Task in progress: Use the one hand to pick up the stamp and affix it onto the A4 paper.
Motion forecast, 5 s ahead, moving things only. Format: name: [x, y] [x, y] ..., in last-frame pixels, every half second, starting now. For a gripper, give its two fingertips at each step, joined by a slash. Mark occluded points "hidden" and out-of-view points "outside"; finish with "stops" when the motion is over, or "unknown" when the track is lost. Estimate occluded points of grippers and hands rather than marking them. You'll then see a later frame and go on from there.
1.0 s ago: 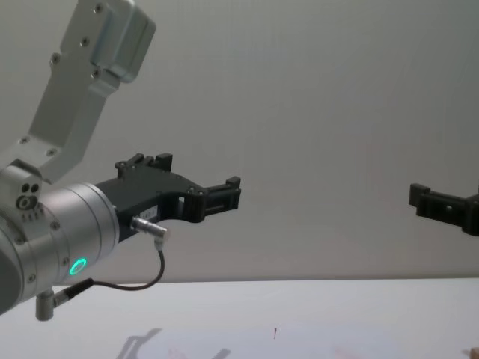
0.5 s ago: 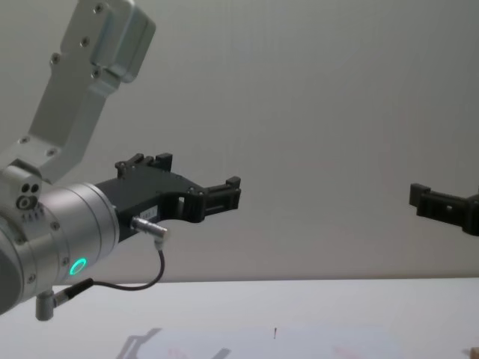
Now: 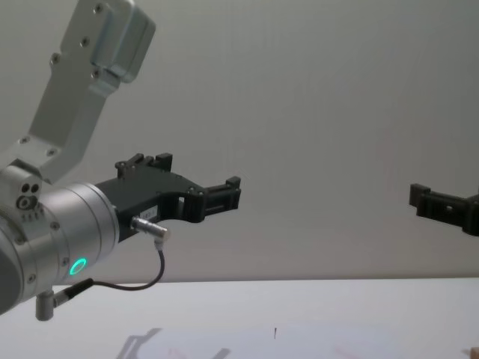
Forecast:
wooden stamp: [476, 355] [476, 355] [476, 355] [476, 355] [476, 355] [476, 355] [476, 355] [476, 355] [475, 353] [472, 351] [419, 303]
right gripper: [416, 193]/[478, 169] [416, 193]/[478, 169] [422, 198]/[478, 174] [436, 209]/[478, 185] outside [474, 319]/[478, 295] outside outside outside [466, 350]/[478, 343] [406, 295]/[427, 287]

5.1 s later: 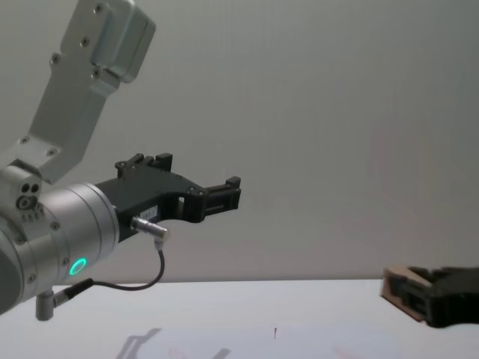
wooden stamp: [408, 293] [337, 319] [301, 351] [287, 358] [292, 330] [359, 311] [441, 294] [478, 299] hidden hidden hidden
white A4 paper: [269, 344] [269, 344] [268, 344] [262, 348] [259, 342] stops
right gripper: [394, 284]/[417, 276] [324, 310]/[346, 302] [288, 350]/[308, 344] [275, 358]/[296, 357] [279, 325]/[299, 316] [349, 306]/[365, 296] [436, 289]/[446, 281] outside outside outside outside

